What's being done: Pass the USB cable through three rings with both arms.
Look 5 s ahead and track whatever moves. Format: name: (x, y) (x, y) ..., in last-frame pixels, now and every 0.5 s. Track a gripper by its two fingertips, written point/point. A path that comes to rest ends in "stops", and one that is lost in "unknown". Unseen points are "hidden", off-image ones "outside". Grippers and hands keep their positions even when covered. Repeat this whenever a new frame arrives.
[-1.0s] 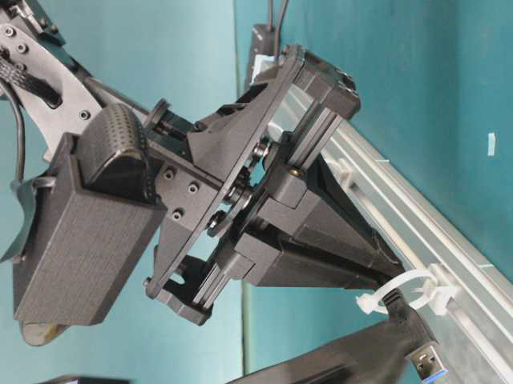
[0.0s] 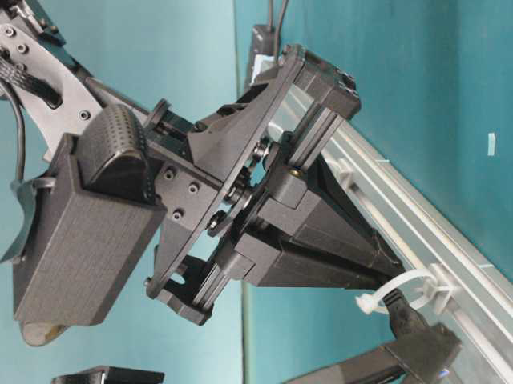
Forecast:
black USB cable: (330, 210) (331, 209) (329, 205) (319, 201) (311, 199) (312, 195) (317, 192) stops
left gripper: (402, 270)/(392, 285) (404, 267)/(394, 282) (406, 256)/(384, 281) (387, 236)/(321, 296) (365, 223)/(301, 276) (364, 218)/(300, 271) (363, 218)/(300, 272) outside outside outside outside
right gripper: (443, 326)/(461, 344) (447, 323)/(466, 342) (449, 331)/(466, 348) (464, 367)/(480, 382) outside outside outside outside outside outside outside

